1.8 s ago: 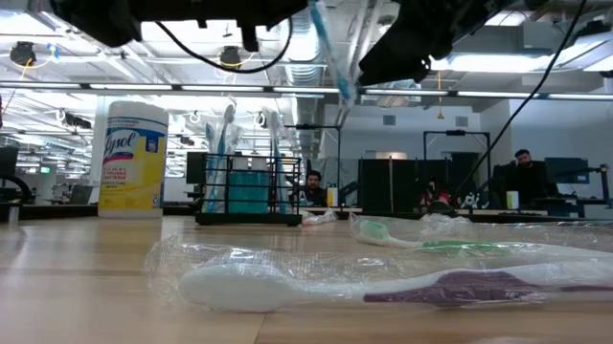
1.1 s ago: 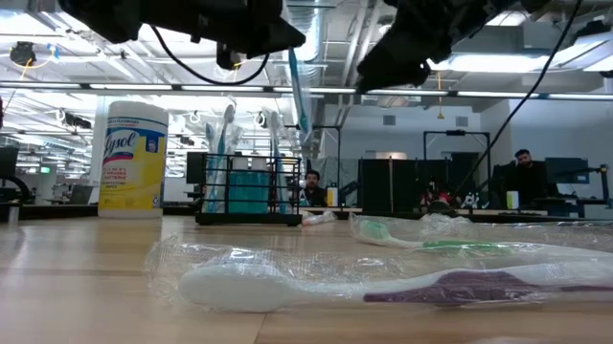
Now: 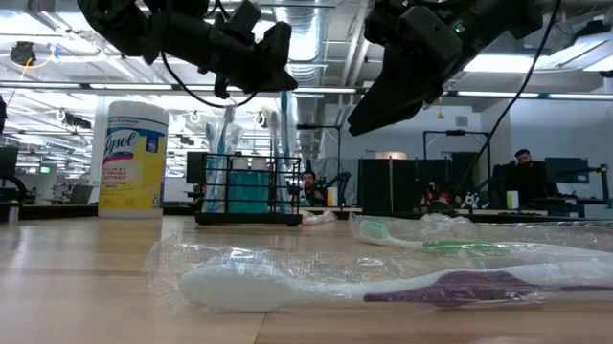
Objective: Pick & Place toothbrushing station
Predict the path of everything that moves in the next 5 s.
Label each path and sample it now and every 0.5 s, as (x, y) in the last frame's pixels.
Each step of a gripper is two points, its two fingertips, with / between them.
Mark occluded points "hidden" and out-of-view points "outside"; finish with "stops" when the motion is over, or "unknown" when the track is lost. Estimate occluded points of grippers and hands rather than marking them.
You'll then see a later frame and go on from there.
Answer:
wrapped blue toothbrush: (285, 119) (285, 133) (291, 146) (291, 151) (292, 151) (292, 151) (291, 152) (289, 154) (287, 156) (282, 155) (278, 155)
robot's left gripper: (296, 87)/(296, 87) (296, 101)/(297, 101) (303, 129)/(304, 129) (307, 134)/(309, 133) (310, 133)/(313, 132) (308, 132)/(315, 129) (310, 124)/(318, 120) (309, 80)/(316, 75) (300, 103)/(308, 100) (293, 83)/(307, 75) (273, 67)/(281, 62)

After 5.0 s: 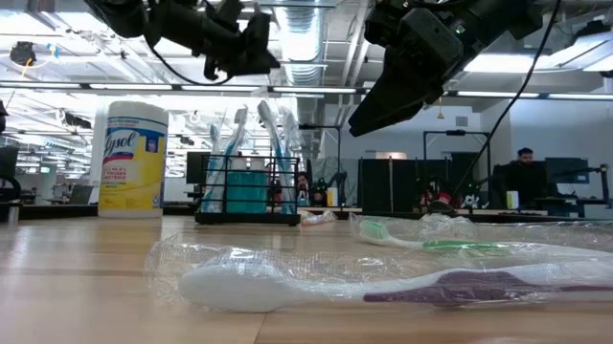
robot's left gripper: (272, 70)/(281, 65) (270, 106)/(278, 104) (273, 145)/(280, 143) (280, 165)/(286, 165) (282, 168)/(286, 169) (277, 185)/(278, 188) (270, 200)/(270, 203) (273, 200)/(272, 203) (276, 209)/(276, 213) stops
robot's right gripper: (351, 126)/(352, 134) (352, 127)/(351, 133) (354, 132)/(350, 134) (363, 152)/(360, 151) stops

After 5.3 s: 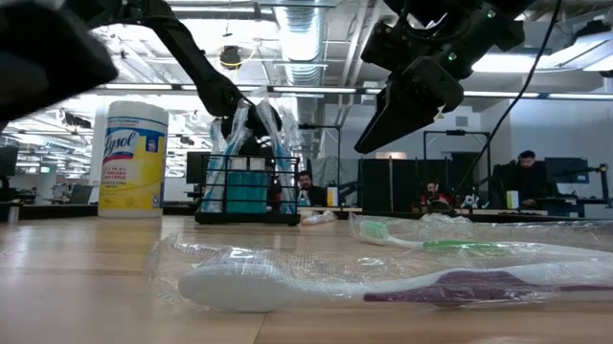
wrapped pink toothbrush: (280, 216) (280, 216) (284, 204) (290, 197) (293, 208) (295, 215) (295, 215) (295, 215) (295, 215) (295, 214) (295, 181)
robot's left gripper: (278, 207)/(278, 210) (276, 218)/(275, 219) (282, 199)/(282, 199) (287, 179)/(287, 179) (289, 166)/(289, 166) (283, 190)/(284, 191) (273, 200)/(275, 201) (269, 208)/(272, 210) (265, 216)/(268, 217) (265, 216)/(266, 216) (272, 186)/(273, 186)
robot's right gripper: (361, 152)/(357, 151) (371, 161)/(366, 160) stops

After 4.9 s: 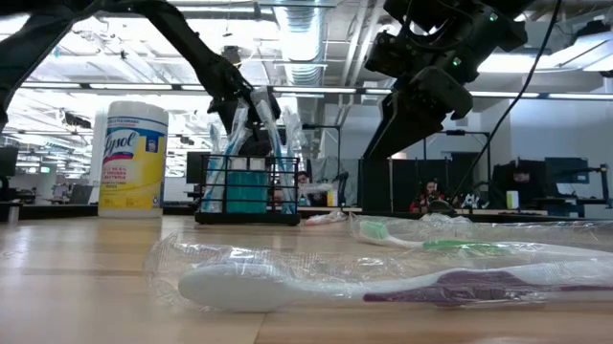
wrapped pink toothbrush: (296, 191) (292, 141) (283, 98) (263, 54) (246, 22) (246, 20) (250, 21) (260, 25) (277, 32) (288, 37) (291, 43)
robot's left gripper: (271, 195)/(271, 195) (275, 148)/(276, 148) (271, 107)/(271, 106) (259, 58)/(259, 57) (247, 36)/(247, 35) (232, 25)/(232, 24) (246, 29)/(246, 28) (269, 41)/(269, 40) (288, 54)/(288, 53) (288, 55)/(288, 53) (287, 53)/(287, 45)
robot's right gripper: (371, 161)/(366, 160) (370, 161)/(365, 159) (354, 146)/(352, 148) (333, 123)/(335, 128) (305, 80)/(311, 90) (293, 37)/(301, 53) outside/(290, 18) outside/(287, 13) outside/(287, 13) outside (288, 2)/(288, 3)

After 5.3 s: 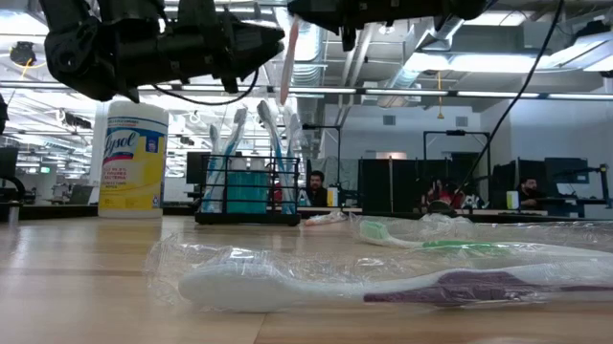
wrapped pink toothbrush: (292, 47) (301, 70) (299, 97) (298, 107) (290, 121) (287, 141) (285, 152) (283, 156) stops
robot's left gripper: (285, 45)/(285, 34) (278, 14)/outside stops
robot's right gripper: (289, 10)/(289, 10) (297, 34)/(297, 35) (293, 64)/(294, 64) (291, 74)/(291, 75) (282, 90)/(282, 90) (279, 112)/(279, 112) (276, 124)/(277, 125) (271, 137)/(272, 138) (270, 137)/(272, 138) (270, 129)/(274, 133) (273, 130)/(278, 134)

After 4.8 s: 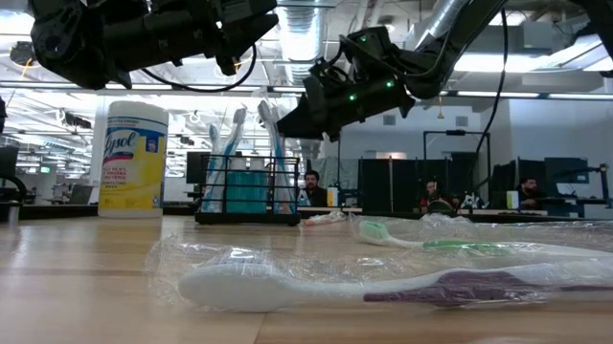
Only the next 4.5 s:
robot's right gripper: (272, 127)/(278, 132) (287, 120)/(292, 125) (342, 133)/(343, 137) (386, 146)/(386, 150) (429, 161)/(422, 164) (455, 164)/(438, 164) (458, 166)/(439, 165) (464, 200)/(444, 200) (453, 219)/(434, 218) (448, 215)/(430, 213)

